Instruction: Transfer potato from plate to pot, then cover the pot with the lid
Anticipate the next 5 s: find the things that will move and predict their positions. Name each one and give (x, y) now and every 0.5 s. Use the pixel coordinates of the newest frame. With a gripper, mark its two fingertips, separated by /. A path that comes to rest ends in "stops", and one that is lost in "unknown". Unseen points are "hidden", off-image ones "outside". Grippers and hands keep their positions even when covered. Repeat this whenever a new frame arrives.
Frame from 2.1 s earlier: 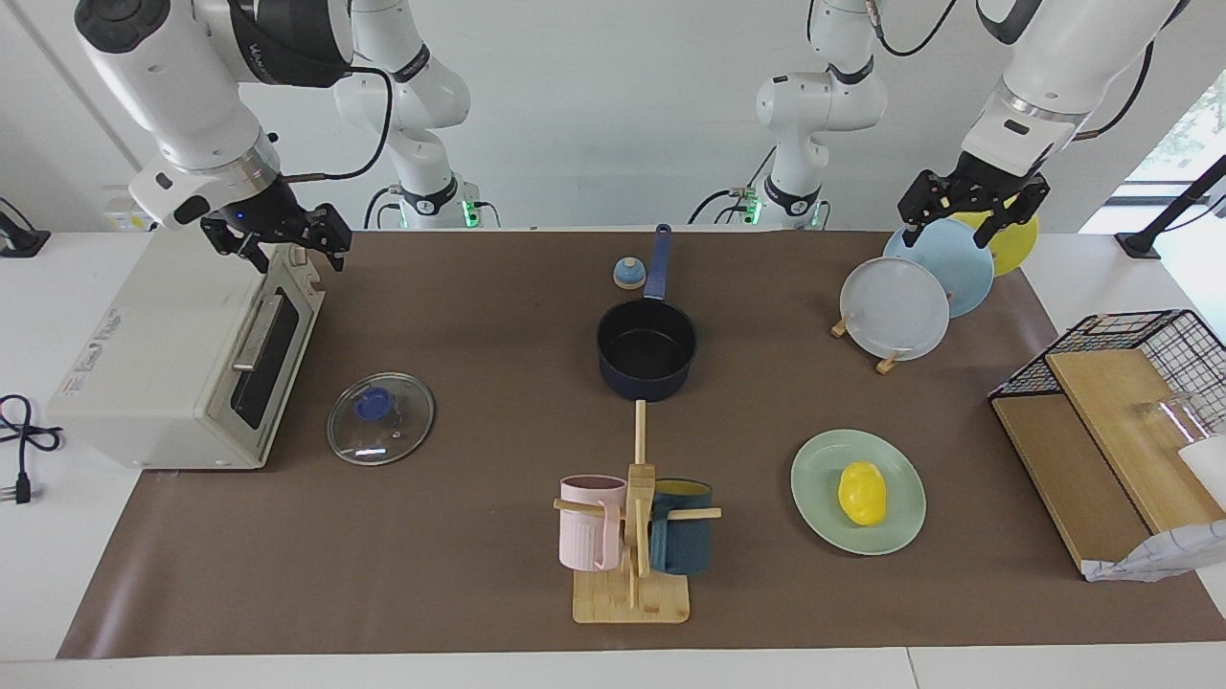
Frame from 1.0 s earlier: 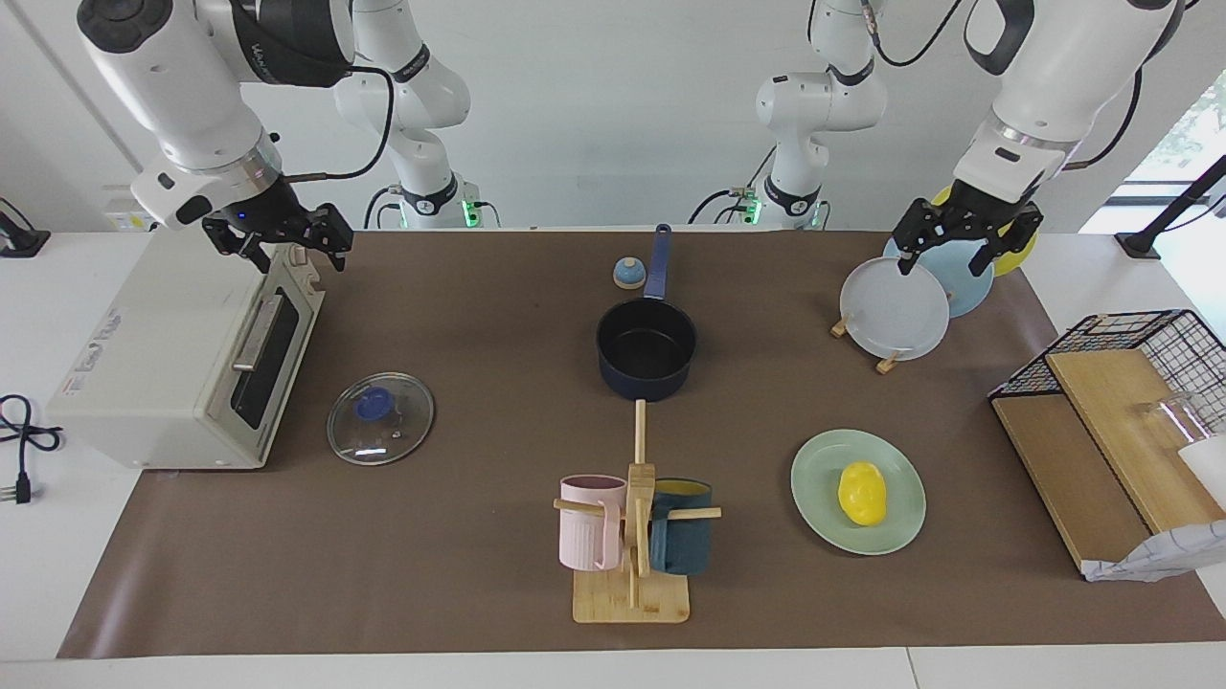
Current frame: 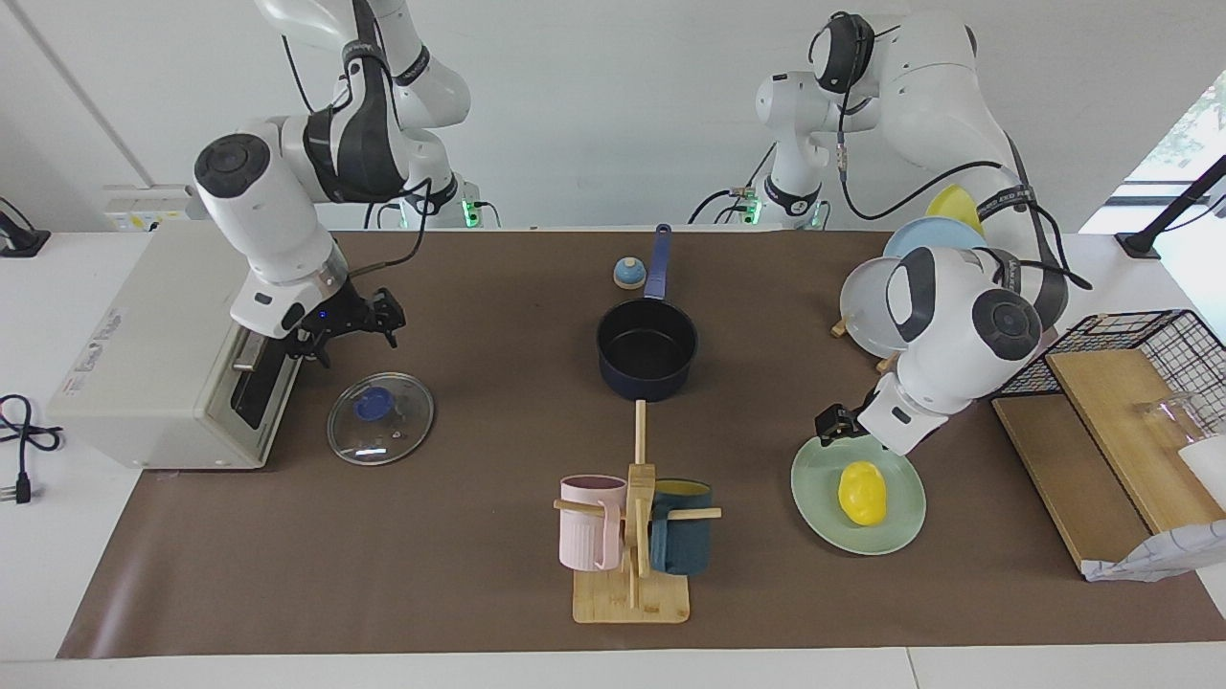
yellow potato: (862, 492) (862, 492) (862, 492) (862, 494) (863, 498) (865, 500) (833, 441) (755, 320) (638, 308) (642, 326) (646, 338)
glass lid with blue knob: (379, 417) (379, 417) (379, 417) (379, 417) (380, 417) (380, 413) (379, 387) (381, 343) (400, 331) stops
robot's left gripper: (827, 442)/(884, 444) (829, 460)/(884, 459) (835, 473)/(890, 469) (840, 487)/(895, 483) (839, 495)/(893, 490) (849, 498)/(884, 496) (847, 465)/(884, 459) (730, 310)/(766, 306) (622, 308)/(654, 307) (625, 325)/(657, 325) (631, 339)/(661, 339)
robot's right gripper: (329, 363)/(390, 345) (348, 402)/(402, 381) (348, 412)/(402, 395) (352, 416)/(400, 401) (352, 415)/(400, 400) (358, 413)/(394, 401) (346, 390)/(386, 376) (358, 332)/(402, 315) (374, 325)/(417, 309) stops

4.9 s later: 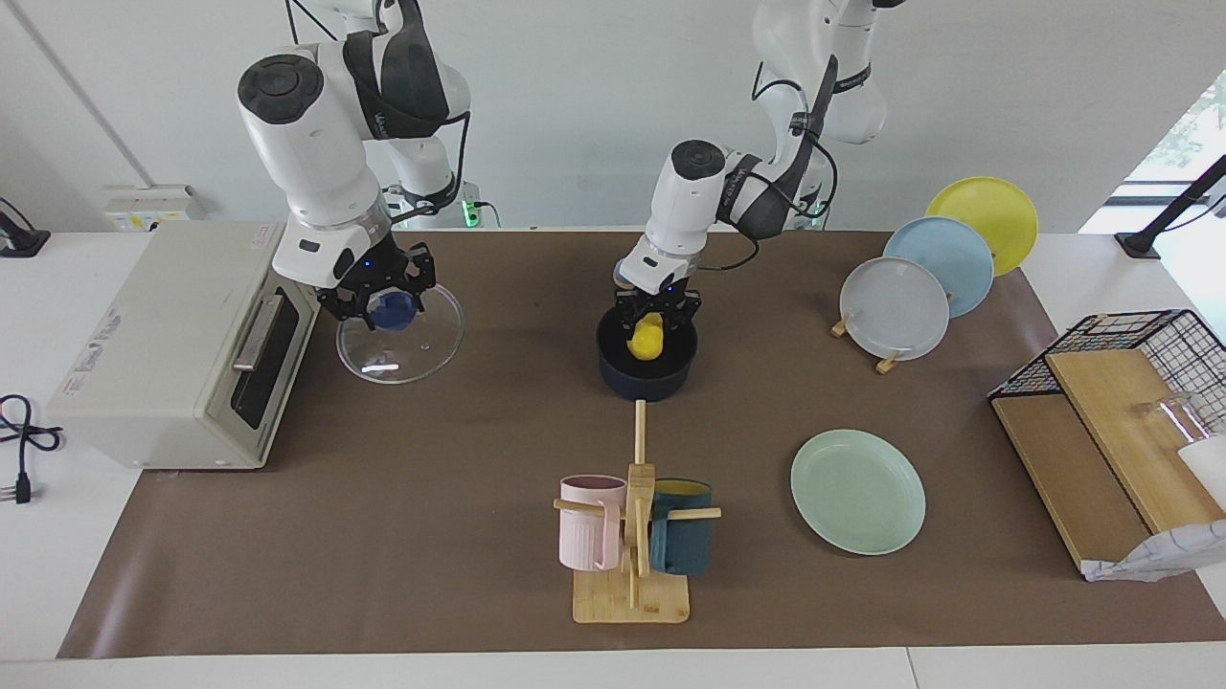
glass lid with blue knob: (398, 331) (398, 331) (400, 324) (413, 325) (495, 323) (619, 325) (655, 336) (658, 341) (653, 341) stops
robot's left gripper: (630, 338)/(661, 338) (630, 342)/(660, 342) (627, 344)/(658, 345) (625, 333)/(675, 333) (813, 276)/(876, 277) (893, 267)/(956, 271) (896, 260)/(960, 264) (909, 219)/(974, 222) (923, 240)/(991, 242) stops
robot's right gripper: (373, 326)/(417, 310) (373, 325)/(417, 309) (375, 318)/(418, 302) (376, 318)/(419, 302) (488, 306)/(529, 293) (613, 318)/(650, 309) (645, 329)/(681, 320) (641, 337)/(676, 328) (637, 335)/(672, 327) stops

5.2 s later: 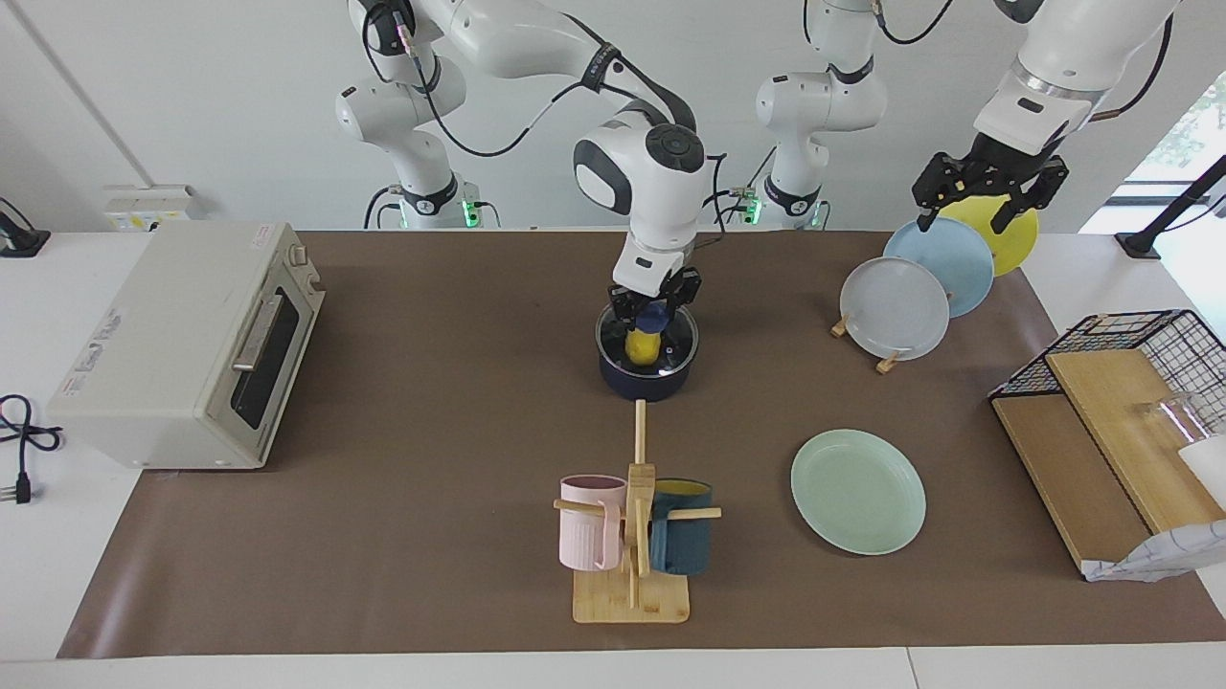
robot's left gripper: (928, 227)/(996, 228) (928, 272)/(994, 273) (909, 356)/(974, 359) (939, 332)/(1009, 334) (935, 262)/(1004, 263) (934, 253)/(1002, 254) (939, 242)/(1008, 242) (924, 232)/(990, 232) stops
robot's right gripper: (632, 329)/(666, 321) (632, 329)/(666, 321) (622, 330)/(672, 318) (580, 332)/(638, 322) (438, 282)/(508, 279) (325, 261)/(399, 259) (296, 266)/(368, 262) (292, 267)/(362, 262) (285, 268)/(355, 264) stops

